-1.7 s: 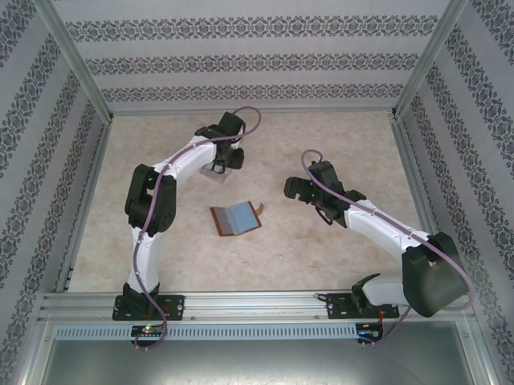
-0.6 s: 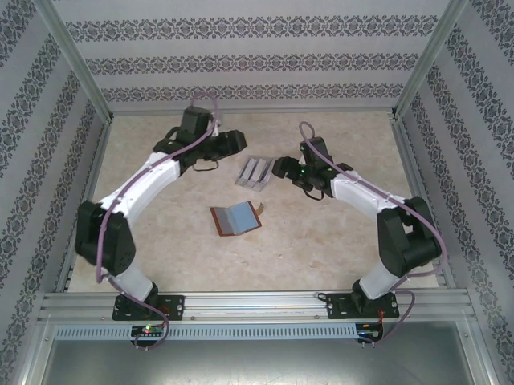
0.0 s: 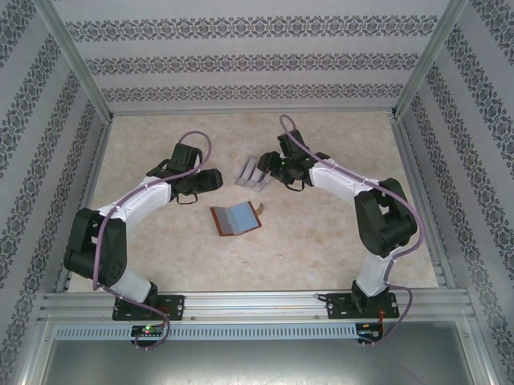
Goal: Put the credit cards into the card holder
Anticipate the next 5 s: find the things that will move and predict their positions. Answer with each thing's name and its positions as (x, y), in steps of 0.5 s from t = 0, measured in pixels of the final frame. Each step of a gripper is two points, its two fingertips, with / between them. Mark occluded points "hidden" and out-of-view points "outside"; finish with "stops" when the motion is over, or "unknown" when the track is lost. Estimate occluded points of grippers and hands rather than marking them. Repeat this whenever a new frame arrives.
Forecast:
white credit card with black stripe: (265, 173) (265, 173) (265, 173) (265, 173) (264, 173) (262, 172) (262, 171) (265, 171) (266, 179) (251, 204) (245, 221)
robot's left gripper: (200, 185)/(218, 181) (194, 195)/(212, 193) (190, 194)/(208, 191) (190, 194)/(208, 191) (190, 194)/(208, 192) (189, 195)/(207, 192) (189, 195)/(207, 192) (186, 190)/(206, 186) (202, 204)/(214, 201) (212, 219)/(215, 217) (212, 224)/(212, 223)
robot's right gripper: (262, 166)/(274, 173) (262, 168)/(272, 175) (258, 165)/(265, 169) (256, 165)/(269, 172) (256, 166)/(265, 171) (258, 167)/(265, 170) (261, 167)/(264, 169) (269, 165)/(271, 166) (276, 174)/(277, 175) (257, 205)/(258, 205) (248, 221)/(249, 221)

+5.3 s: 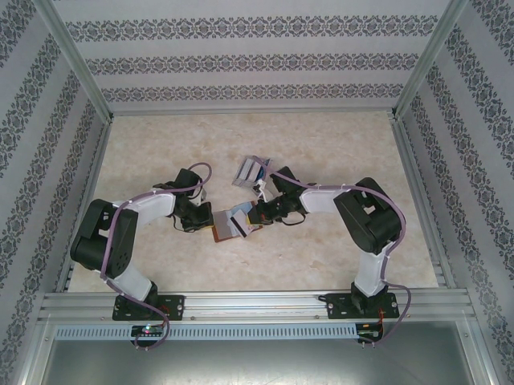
white credit card with black stripe: (243, 223) (239, 220) (238, 221) (236, 221) (234, 222) (231, 224) stops
robot's right gripper: (247, 222)/(248, 222) (243, 219)/(245, 219) (241, 217)/(244, 219) (240, 220)/(240, 220) (237, 221)/(238, 221) (241, 222)/(244, 223) (234, 226)/(236, 226) (232, 224)/(238, 224) (235, 226)/(240, 225) (229, 225)/(233, 224) (228, 223)/(236, 222)

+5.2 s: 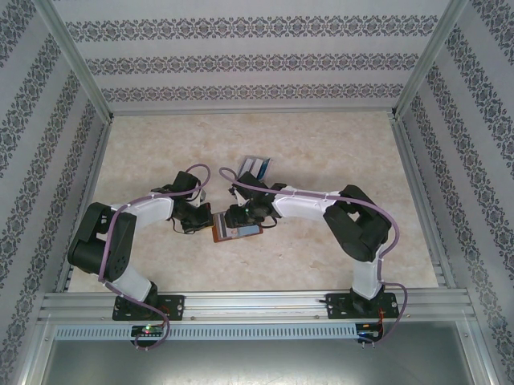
robot's right gripper: (229, 224)/(237, 222) (227, 226)/(235, 225) (226, 227)/(235, 225) (242, 222)/(253, 221) (242, 225)/(254, 224) (236, 227)/(248, 227) (213, 227)/(223, 227) (241, 210)/(252, 210) (246, 224)/(257, 224) (234, 224)/(244, 224) (207, 220)/(216, 221)

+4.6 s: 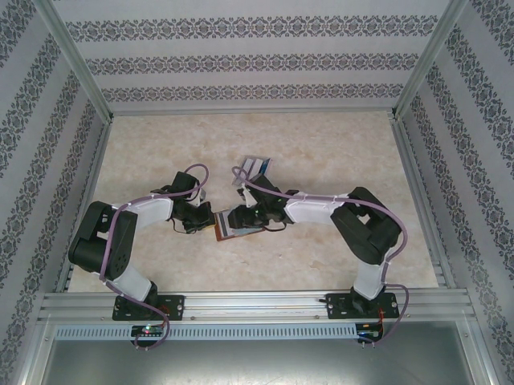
robot's left gripper: (215, 225)/(215, 225) (214, 224)/(214, 224) (215, 223)/(215, 223) (214, 223)/(214, 223) (214, 222)/(214, 222) (214, 222)/(214, 222) (214, 222)/(214, 222) (209, 218)/(214, 215) (212, 209)/(220, 204) (225, 214)/(234, 208) (228, 210)/(236, 204)
robot's right gripper: (230, 224)/(241, 224) (207, 220)/(216, 221) (238, 208)/(249, 207) (247, 219)/(259, 218) (245, 220)/(255, 219) (249, 220)/(257, 219) (243, 218)/(252, 216) (233, 218)/(237, 217) (232, 216)/(236, 216) (235, 218)/(238, 219) (235, 218)/(241, 220)

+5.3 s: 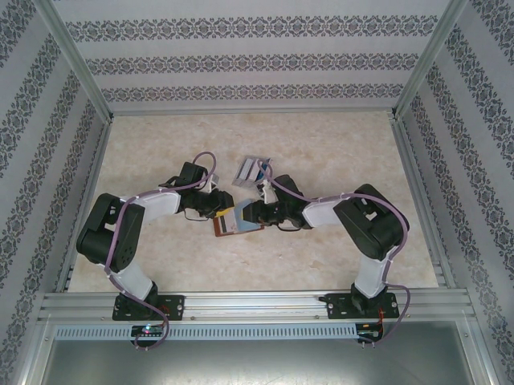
robot's left gripper: (229, 210)/(235, 207) (228, 212)/(235, 207) (229, 211)/(236, 207) (204, 205)/(214, 199) (200, 214)/(209, 208) (205, 218)/(212, 213) (211, 220)/(215, 217) (211, 220)/(215, 217) (206, 212)/(210, 208) (203, 209)/(208, 204) (202, 210)/(207, 205)
robot's right gripper: (241, 217)/(247, 218) (243, 215)/(249, 216) (252, 217)/(260, 218) (243, 218)/(259, 213) (242, 220)/(256, 216) (241, 221)/(255, 217) (235, 222)/(241, 221) (224, 221)/(231, 219) (213, 221)/(220, 219) (228, 211)/(238, 210) (244, 221)/(255, 220)

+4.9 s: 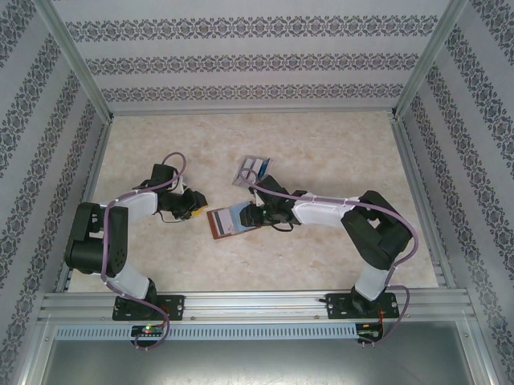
robot's right gripper: (244, 220)/(255, 219) (243, 221)/(251, 221) (242, 221)/(246, 221) (239, 222)/(247, 221) (238, 221)/(248, 220) (238, 220)/(250, 219) (239, 221)/(250, 219) (240, 221)/(251, 219) (240, 222)/(251, 220) (235, 221)/(244, 220) (237, 222)/(243, 221)

